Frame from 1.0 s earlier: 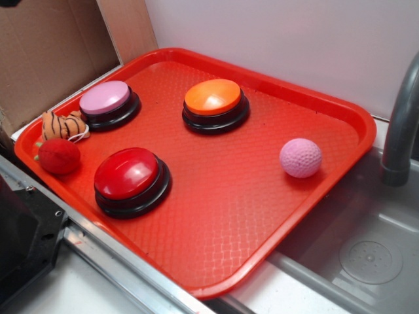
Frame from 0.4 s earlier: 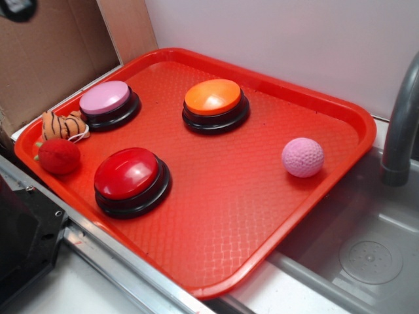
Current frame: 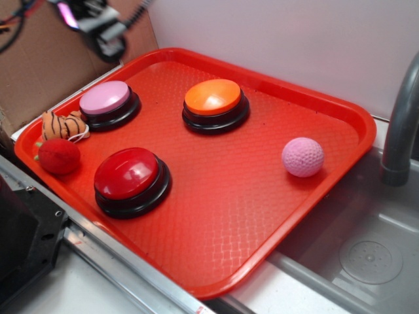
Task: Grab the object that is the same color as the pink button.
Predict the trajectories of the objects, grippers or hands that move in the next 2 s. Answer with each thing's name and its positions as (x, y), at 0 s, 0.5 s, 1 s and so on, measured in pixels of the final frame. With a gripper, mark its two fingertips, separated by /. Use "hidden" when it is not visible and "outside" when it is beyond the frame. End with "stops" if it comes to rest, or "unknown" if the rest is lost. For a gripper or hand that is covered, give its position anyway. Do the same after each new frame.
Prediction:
pink golf ball: (302, 157) (302, 161) (302, 164) (302, 169) (300, 174)
robot's right gripper: (92, 31)/(119, 53) (235, 92)/(247, 128) (291, 123)/(300, 159) (306, 137)/(310, 168) (312, 165)/(314, 193)

